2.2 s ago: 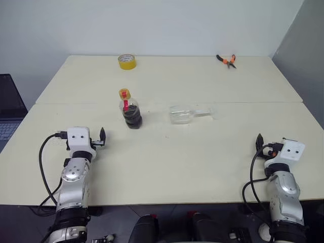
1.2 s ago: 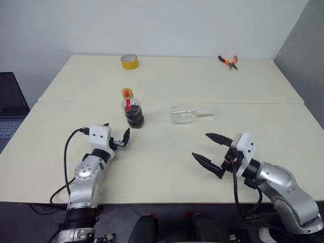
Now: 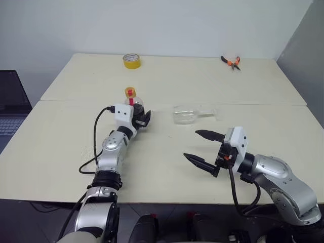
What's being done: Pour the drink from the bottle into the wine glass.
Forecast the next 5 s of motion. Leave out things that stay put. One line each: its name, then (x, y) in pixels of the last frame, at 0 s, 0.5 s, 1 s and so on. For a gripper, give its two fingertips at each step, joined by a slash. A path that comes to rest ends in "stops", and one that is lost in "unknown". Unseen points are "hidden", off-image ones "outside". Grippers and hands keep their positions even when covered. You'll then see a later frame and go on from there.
plastic bottle of dark drink: (136, 109) (154, 123) (175, 141) (181, 146) (184, 148) stops
yellow bottle cap: (130, 92) (152, 107) (176, 126) (185, 131) (189, 133) stops
left gripper: (130, 107)/(150, 110) (152, 121)/(165, 126) (179, 138)/(186, 148) (186, 143)/(191, 153) (189, 145)/(193, 155) stops
right gripper: (183, 153)/(195, 132) (185, 150)/(197, 128) (187, 146)/(200, 125) (180, 143)/(194, 122) (177, 136)/(188, 121) (182, 131)/(186, 125) (187, 133)/(190, 126) (184, 135)/(191, 121) (179, 135)/(190, 120) (179, 135)/(186, 123) (183, 140)/(187, 125)

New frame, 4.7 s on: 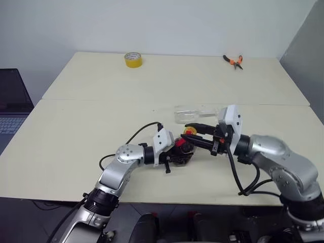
yellow bottle cap: (190, 133) (190, 134) (192, 131) (194, 128) (195, 130) (196, 132) (195, 131) stops
left gripper: (189, 144)/(194, 153) (189, 144)/(194, 153) (190, 141)/(196, 150) (191, 139)/(197, 148) stops
right gripper: (180, 135)/(184, 126) (185, 143)/(189, 125) (185, 136)/(196, 121) (185, 130)/(199, 119) (187, 133)/(196, 122) (189, 136)/(193, 125) (188, 133)/(197, 119) (183, 128)/(200, 111) (187, 130)/(203, 113) (190, 132)/(206, 114) (192, 133)/(208, 117)

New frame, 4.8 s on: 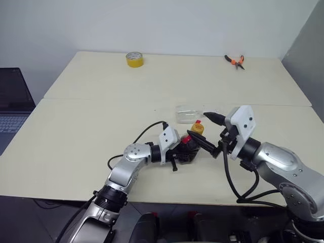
right gripper: (187, 130)/(203, 113) (199, 138)/(215, 123) (195, 136)/(211, 122) (189, 131)/(205, 118) (190, 128)/(203, 119) (191, 126)/(201, 120) (188, 127)/(199, 120) (188, 130)/(199, 121) (193, 133)/(205, 124) (205, 139)/(216, 130) (200, 135)/(212, 126)

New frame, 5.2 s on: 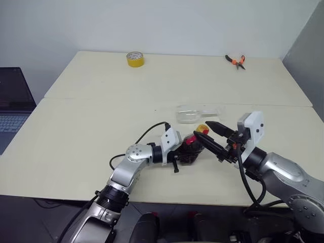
plastic bottle of dark drink: (192, 146) (192, 146) (192, 145) (192, 144) (192, 142) (192, 142) (171, 126) (145, 115) (129, 109) stops
yellow bottle cap: (202, 131) (202, 128) (202, 125) (225, 135) (253, 154) (261, 157) (260, 158) hidden hidden hidden hidden
left gripper: (196, 141)/(202, 151) (195, 140)/(201, 150) (195, 140)/(201, 149) (195, 139)/(201, 148) (195, 138)/(201, 147) (195, 137)/(201, 146) (169, 123)/(180, 132) (140, 113)/(153, 118) (122, 107)/(137, 110) (121, 115)/(143, 118) (144, 135)/(161, 145)
right gripper: (193, 131)/(205, 122) (195, 127)/(204, 120) (196, 122)/(204, 118) (218, 133)/(227, 131) (246, 151)/(255, 150) (246, 157)/(265, 156) (240, 143)/(264, 135) (201, 141)/(220, 124) (171, 144)/(184, 121) (174, 142)/(187, 120) (196, 128)/(210, 108)

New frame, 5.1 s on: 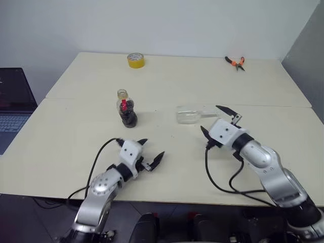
plastic bottle of dark drink: (127, 110) (123, 110) (121, 110) (120, 111) (118, 111) (120, 110) (120, 110) (120, 110) (121, 110) (121, 110) (124, 110)
clear wine glass: (195, 114) (195, 114) (194, 114) (191, 109) (189, 103) (178, 104) (184, 109) (181, 109) (183, 110) (183, 110) (185, 110)
left gripper: (148, 139)/(165, 151) (164, 128)/(176, 145) (163, 125)/(175, 143) (153, 126)/(166, 143) (140, 128)/(153, 143) (138, 127)/(151, 144) (140, 125)/(153, 142) (147, 115)/(161, 134) (131, 116)/(149, 130) (112, 120)/(133, 128) (106, 115)/(128, 118)
right gripper: (200, 126)/(215, 105) (204, 125)/(213, 107) (204, 117)/(210, 98) (196, 117)/(202, 107) (187, 118)/(193, 115) (173, 119)/(179, 118) (171, 126)/(184, 120) (172, 128)/(188, 117) (180, 136)/(195, 122) (187, 143)/(201, 125) (188, 150)/(201, 129)

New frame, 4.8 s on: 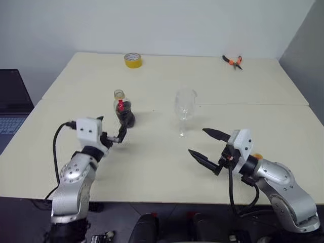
plastic bottle of dark drink: (124, 110) (125, 110) (125, 109) (130, 102) (153, 85) (166, 82) (168, 78) (170, 73) stops
left gripper: (104, 116)/(127, 120) (109, 113)/(129, 116) (114, 110)/(132, 112) (123, 101)/(138, 105) (146, 83)/(158, 92) (159, 75)/(164, 87) (162, 69)/(165, 81) (163, 64)/(166, 77) (164, 63)/(166, 76) stops
right gripper: (188, 149)/(202, 129) (186, 150)/(200, 128) (184, 151)/(198, 128) (183, 148)/(197, 125) (182, 136)/(199, 114) (181, 122)/(201, 104) (181, 119)/(201, 102) (181, 119)/(201, 103) (181, 119)/(201, 102) stops

